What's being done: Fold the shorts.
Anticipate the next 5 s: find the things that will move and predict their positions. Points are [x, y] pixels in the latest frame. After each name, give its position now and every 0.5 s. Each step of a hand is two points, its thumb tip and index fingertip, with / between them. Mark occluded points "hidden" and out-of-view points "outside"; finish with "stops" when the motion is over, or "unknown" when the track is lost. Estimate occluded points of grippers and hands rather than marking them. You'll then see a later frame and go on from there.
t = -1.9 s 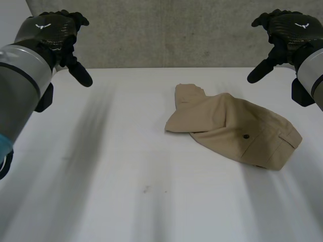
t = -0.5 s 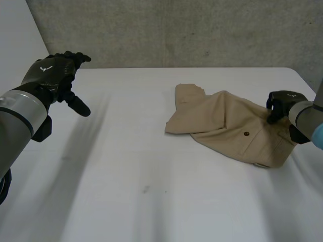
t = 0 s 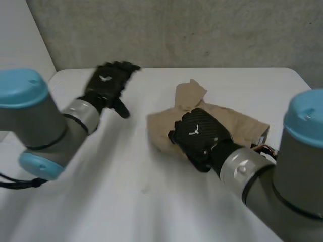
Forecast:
khaki shorts: [204, 124] [189, 122] [173, 136] [164, 159] [163, 159] [172, 150] [151, 8] [154, 85] [155, 117] stops
left robot hand: [126, 116]/[138, 68] [130, 106]/[140, 78] [129, 120]/[139, 95] [122, 164]/[132, 126] [115, 197]/[121, 161] [123, 147]/[126, 129] outside [101, 159]/[112, 118] [103, 164]/[113, 131] [99, 153]/[104, 132] [96, 151]/[102, 127]
right robot hand: [183, 148]/[172, 137] [210, 115]/[198, 99] [219, 113]/[207, 94] [206, 141]/[197, 122] [207, 145]/[196, 124] [205, 133]/[195, 113] outside [198, 144]/[188, 130] [205, 146]/[197, 131] [222, 152]/[214, 125] [215, 149]/[211, 135]

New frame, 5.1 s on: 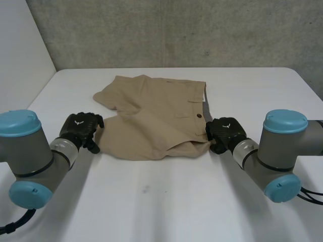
khaki shorts: [155, 117] [156, 118] [161, 133] [165, 147] [169, 158] [170, 154] [179, 136] [181, 132] stops
left robot hand: [96, 151]/[102, 126] [97, 154]/[103, 129] [96, 171]/[103, 150] [95, 189]/[103, 171] [94, 194]/[103, 179] [99, 152]/[108, 137] [117, 108]/[123, 96] [118, 106]/[123, 93] [114, 114]/[120, 99] [110, 122]/[116, 105] [103, 131]/[116, 103]
right robot hand: [212, 148]/[209, 138] [217, 136]/[215, 127] [223, 156]/[218, 148] [228, 177]/[221, 168] [234, 188]/[225, 178] [242, 161]/[229, 147] [233, 129]/[224, 114] [234, 133]/[228, 116] [239, 147]/[236, 125] [244, 161]/[243, 135] [246, 166]/[243, 140]

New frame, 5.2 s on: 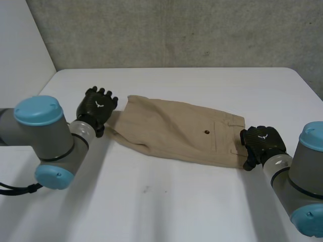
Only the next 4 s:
khaki shorts: [179, 131] [178, 131] [202, 136] [202, 138] [208, 137] [183, 134] [179, 138] stops
left robot hand: [100, 135]/[116, 101] [103, 137]/[112, 97] [99, 126]/[108, 84] [101, 133]/[111, 91] [102, 132]/[111, 90] [119, 102]/[124, 51] [156, 124]/[164, 77] [162, 154]/[165, 114] [155, 148]/[160, 107]
right robot hand: [246, 167]/[243, 141] [241, 159]/[238, 145] [284, 144]/[277, 126] [280, 163]/[272, 137] [294, 140]/[287, 122] [180, 150]/[166, 132] [190, 136]/[178, 98] [198, 152]/[187, 115] [203, 140]/[195, 100]

